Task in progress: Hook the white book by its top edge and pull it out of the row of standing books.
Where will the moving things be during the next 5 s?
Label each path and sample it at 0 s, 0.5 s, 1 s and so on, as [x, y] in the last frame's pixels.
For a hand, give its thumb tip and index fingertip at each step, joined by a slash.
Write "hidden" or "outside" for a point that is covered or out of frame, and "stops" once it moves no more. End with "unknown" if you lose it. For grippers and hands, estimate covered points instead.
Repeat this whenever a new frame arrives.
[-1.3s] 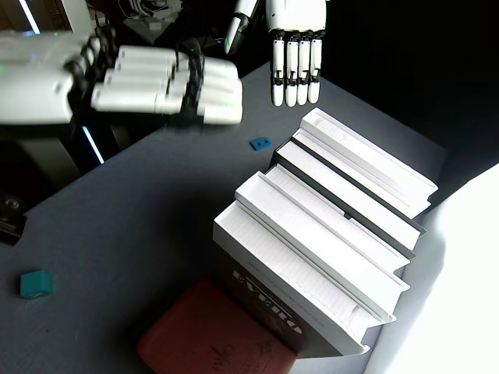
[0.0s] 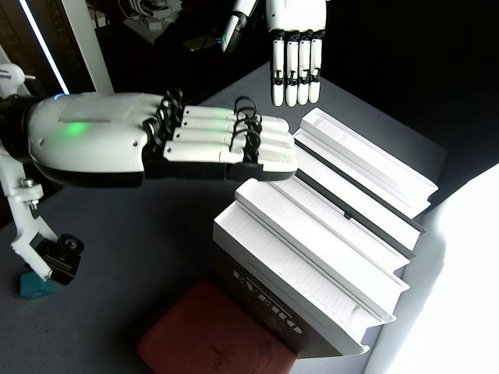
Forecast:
white hardcover book: [302, 263] [302, 263] [300, 262] [294, 256] [278, 236] [263, 220] [248, 210] [236, 203] [226, 197] [219, 196] [207, 197]
left robot hand: [199, 140]/[288, 125] [203, 165]/[294, 162] [198, 168]/[287, 168] [186, 162]/[273, 163] [160, 143]/[244, 143] [139, 129]/[221, 128] [125, 122]/[204, 122] [111, 117]/[189, 120] [101, 117]/[176, 122] [90, 127]/[160, 134] [80, 139]/[144, 150]

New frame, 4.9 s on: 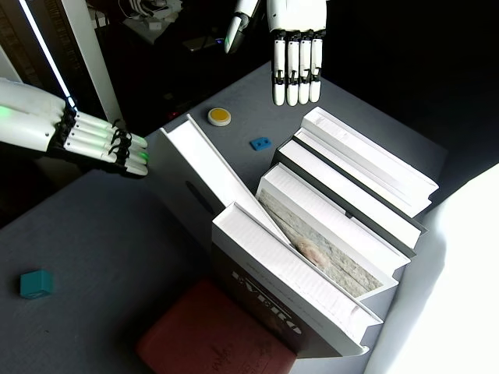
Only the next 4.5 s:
white hardcover book: [213, 196] [200, 200] stops
left robot hand: [82, 134]/[147, 143] [79, 145]/[141, 158] [79, 138]/[141, 150] [79, 130]/[143, 142] [80, 126]/[147, 139] [79, 115]/[147, 129] [83, 103]/[154, 118] [97, 106]/[179, 120] [119, 120]/[210, 134] [134, 123]/[225, 135]

